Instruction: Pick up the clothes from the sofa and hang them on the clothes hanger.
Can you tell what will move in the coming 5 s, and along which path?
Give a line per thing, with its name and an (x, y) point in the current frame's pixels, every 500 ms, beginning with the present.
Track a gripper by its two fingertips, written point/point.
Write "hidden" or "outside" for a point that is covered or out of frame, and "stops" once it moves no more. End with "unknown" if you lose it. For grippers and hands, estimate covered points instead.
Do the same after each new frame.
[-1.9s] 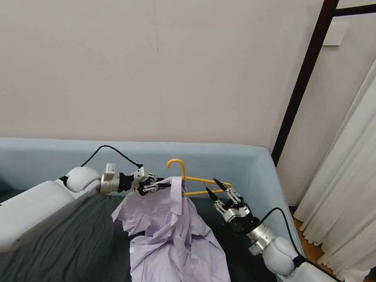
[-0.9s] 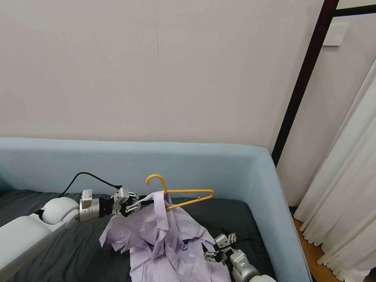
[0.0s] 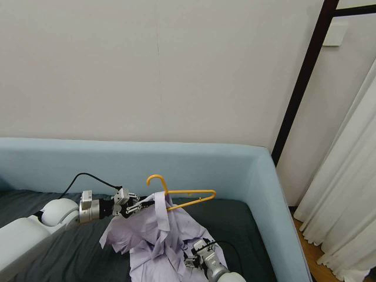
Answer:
orange clothes hanger: (168, 198) (165, 197) (164, 197) (163, 195) (162, 195) (161, 194) (160, 193) (160, 194) (160, 194) (157, 195) (153, 203)
robot's left gripper: (153, 200)/(153, 201) (150, 199)/(151, 200) (150, 198)/(151, 200) (148, 197)/(149, 198) (148, 196)/(148, 198) (146, 196)/(147, 197) (145, 195)/(146, 197) (146, 195)/(147, 197) (145, 195)/(146, 197) (143, 196)/(144, 197) (139, 204)/(139, 206)
robot's right gripper: (202, 240)/(185, 252) (198, 241)/(186, 252) (197, 236)/(184, 247) (197, 240)/(185, 250) (194, 241)/(189, 245) (196, 243)/(196, 243) (200, 243)/(198, 244) (203, 244)/(198, 248) (200, 242)/(200, 242) (222, 214)/(222, 214) (241, 194)/(241, 194)

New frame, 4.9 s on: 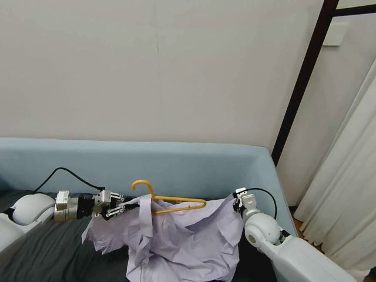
lavender shirt: (171, 239) (176, 240) (180, 241) (178, 238) (174, 236) (170, 237) stops
orange clothes hanger: (153, 203) (154, 205) (154, 205) (154, 195) (154, 191) (153, 190) (154, 191) (156, 193) stops
robot's left gripper: (140, 200)/(140, 201) (139, 212)/(139, 215) (140, 205)/(140, 207) (140, 196)/(140, 198) (139, 191)/(139, 193) (137, 190)/(137, 191) (139, 192)/(139, 194) (141, 193)/(141, 195) stops
robot's right gripper: (235, 199)/(235, 199) (257, 187)/(256, 187) (261, 202)/(261, 202) (260, 212)/(254, 214) (256, 198)/(239, 206) (248, 232)/(232, 247) (228, 222)/(212, 236) (215, 224)/(201, 240) (213, 221)/(200, 236) (210, 222)/(198, 238) (210, 219)/(198, 234)

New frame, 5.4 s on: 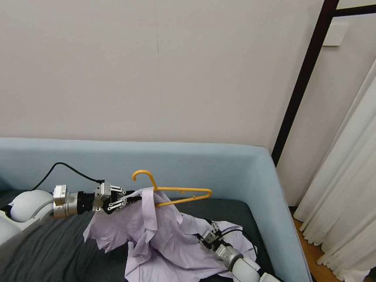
lavender shirt: (170, 240) (170, 240) (168, 239) (171, 238) (175, 234) (174, 230) (182, 229) (192, 209) (202, 180) (209, 162) (207, 165)
orange clothes hanger: (157, 194) (157, 194) (156, 196) (152, 206) (150, 209) (156, 198) (178, 201) (193, 169) (206, 132) (212, 115) (209, 115)
robot's left gripper: (141, 195)/(142, 197) (141, 194)/(141, 196) (141, 195)/(142, 197) (138, 202)/(138, 204) (134, 203)/(134, 206) (141, 194)/(141, 196) (162, 203)/(162, 205) (185, 168)/(186, 170) (193, 131)/(194, 132) (195, 112)/(196, 114) (198, 116)/(199, 118)
robot's right gripper: (205, 220)/(197, 231) (203, 225)/(201, 228) (207, 224)/(207, 224) (223, 198)/(223, 198) (232, 181)/(232, 181) (229, 175)/(229, 175) (224, 168)/(224, 168) (218, 181)/(218, 181) (220, 175)/(220, 175) (224, 172)/(224, 172) (221, 185)/(220, 186)

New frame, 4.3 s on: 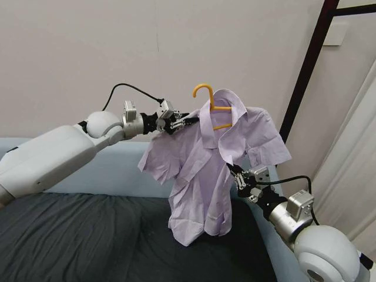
lavender shirt: (210, 161) (208, 164) (206, 166) (200, 160) (205, 164) (211, 173) (213, 176) (216, 177) (222, 179) (227, 180) (224, 182)
orange clothes hanger: (213, 115) (210, 115) (207, 116) (202, 112) (212, 126) (223, 137) (223, 140) (226, 144) (232, 144) (237, 143) (232, 146)
robot's left gripper: (196, 117)/(196, 119) (200, 113)/(201, 114) (190, 118)/(191, 120) (185, 115)/(186, 117) (194, 128)/(195, 130) (204, 139)/(205, 141) (205, 142)/(206, 144) (208, 146)/(208, 147) (223, 147)/(224, 149) (224, 148)/(225, 150) (213, 145)/(214, 147)
robot's right gripper: (229, 165)/(229, 165) (221, 183)/(221, 183) (225, 179)/(215, 185) (248, 186)/(224, 198) (265, 159)/(240, 161) (260, 149)/(238, 149) (258, 150)/(250, 151) (261, 149)/(261, 149) (254, 149)/(254, 149) (246, 158)/(246, 158) (241, 162)/(229, 170)

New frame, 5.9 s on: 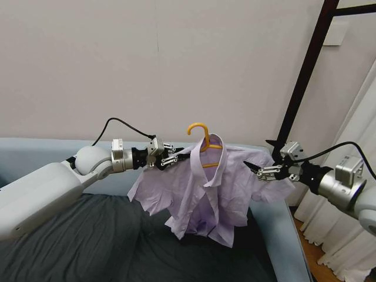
lavender shirt: (210, 187) (216, 193) (222, 199) (226, 204) (225, 206) (224, 207) (234, 203) (235, 184) stops
orange clothes hanger: (208, 152) (216, 161) (224, 170) (230, 177) (228, 179) (226, 182) (230, 169) (241, 143) (238, 144) stops
robot's left gripper: (190, 151)/(191, 153) (206, 162)/(206, 164) (207, 169)/(207, 171) (210, 172)/(210, 174) (210, 174)/(210, 176) (207, 172)/(207, 175) (200, 148)/(204, 163) (192, 134)/(207, 155) (202, 141)/(224, 154) (212, 138)/(229, 147) (218, 140)/(223, 142)
robot's right gripper: (265, 143)/(245, 161) (268, 158)/(255, 181) (272, 172)/(260, 192) (267, 176)/(257, 191) (259, 187)/(256, 191) (256, 189)/(255, 191) (258, 180)/(256, 181) (265, 156)/(263, 158) (261, 158)/(259, 159) stops

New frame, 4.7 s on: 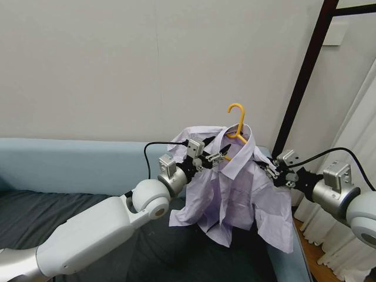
lavender shirt: (233, 184) (233, 184) (233, 183) (234, 183) (235, 181) (238, 177) (250, 171) (274, 166) (300, 160) (329, 155) (348, 155)
orange clothes hanger: (235, 143) (236, 143) (238, 143) (238, 142) (243, 139) (250, 135) (266, 128) (296, 116) (329, 102) (370, 89) hidden
robot's left gripper: (215, 139)/(227, 145) (220, 139)/(221, 139) (234, 140)/(234, 140) (211, 145)/(219, 150) (181, 143)/(203, 153) (136, 169)/(160, 174) (100, 233)/(129, 230) (102, 239)/(132, 236) stops
robot's right gripper: (259, 158)/(257, 160) (259, 159)/(257, 160) (259, 159)/(258, 160) (260, 159)/(258, 160) (263, 157)/(261, 158) (268, 154)/(266, 155) (281, 157)/(279, 157) (301, 156)/(299, 157) (355, 122)/(351, 123) outside outside

